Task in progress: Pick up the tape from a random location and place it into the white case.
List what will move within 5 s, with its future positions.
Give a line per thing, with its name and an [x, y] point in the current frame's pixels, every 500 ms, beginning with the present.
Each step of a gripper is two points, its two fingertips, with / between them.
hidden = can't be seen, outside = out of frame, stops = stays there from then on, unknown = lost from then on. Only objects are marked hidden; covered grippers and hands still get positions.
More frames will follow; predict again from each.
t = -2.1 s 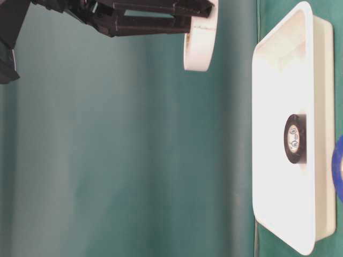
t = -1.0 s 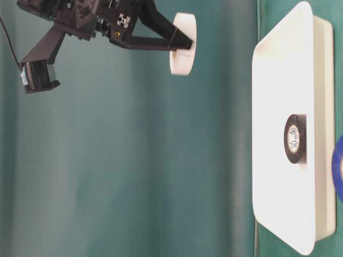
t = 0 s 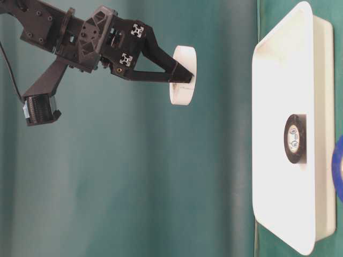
white tape roll: [183, 76] [183, 76] [193, 75] [229, 74] [274, 75] [288, 76] [296, 77] stops
right gripper: [193, 79]/[188, 78] [193, 79]/[188, 78] [203, 78]/[198, 77] [241, 78]/[235, 77] [290, 79]/[283, 78] [304, 81]/[292, 79] [310, 81]/[290, 79] [252, 76]/[239, 75] [221, 75]/[213, 75] [224, 79]/[209, 84] [199, 47]/[183, 59]

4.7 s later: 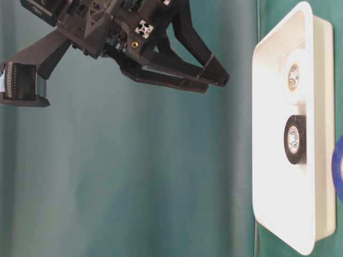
right gripper: [228, 81]/[207, 88] [180, 24]/[167, 40] outside outside outside outside outside outside outside outside outside
left gripper: outside outside outside outside outside outside outside outside [243, 158]/[219, 137] [251, 54]/[225, 59] [264, 12]/[240, 36]

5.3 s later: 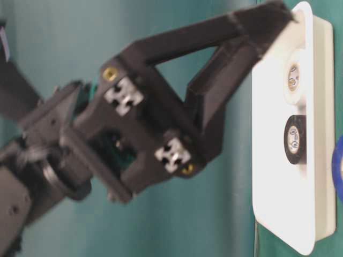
left gripper: [289, 10]/[260, 35] [296, 11]/[268, 33] [300, 12]/[271, 34] [320, 19]/[287, 41] [316, 11]/[284, 33] [342, 5]/[342, 30] outside outside outside outside outside

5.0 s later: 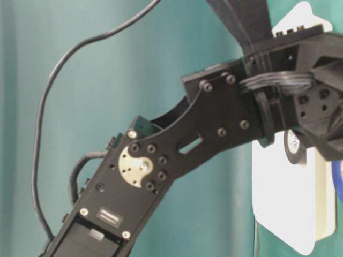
yellow tape roll: hidden hidden [189, 57] [70, 64] [54, 70] [58, 73] [70, 121] [95, 217] [108, 256] [103, 256] [134, 231]
left gripper: outside outside [208, 53]/[199, 60] [103, 62]/[94, 68] [88, 68]/[79, 73] [92, 71]/[83, 76] [101, 119]/[94, 117] [113, 187]/[107, 174] outside outside [144, 231]/[139, 225]

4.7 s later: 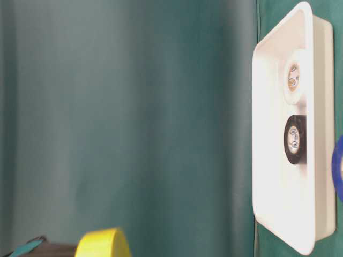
yellow tape roll: [106, 256] [144, 218] [150, 200] [151, 196] [151, 195] [152, 196] [175, 200] [230, 201] [269, 197] [281, 198] [292, 194]
left gripper: [117, 256]/[113, 256] [153, 219]/[148, 211] [157, 199]/[152, 196] [157, 194]/[153, 193] [157, 194]/[153, 193] [159, 195]/[154, 193] [181, 199]/[176, 197] [236, 201]/[230, 199] [276, 198]/[270, 196] [281, 198]/[273, 196] [280, 196]/[269, 194]

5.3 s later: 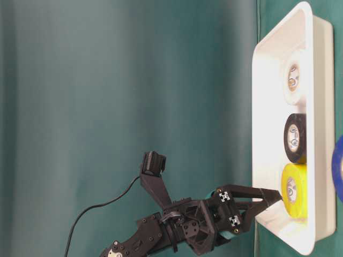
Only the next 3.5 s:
left gripper: [281, 196]/[267, 192] [260, 192]/[248, 189] [235, 185]/[225, 183] [228, 183]/[216, 179] [230, 198]/[214, 186] [184, 232]/[175, 215] outside outside

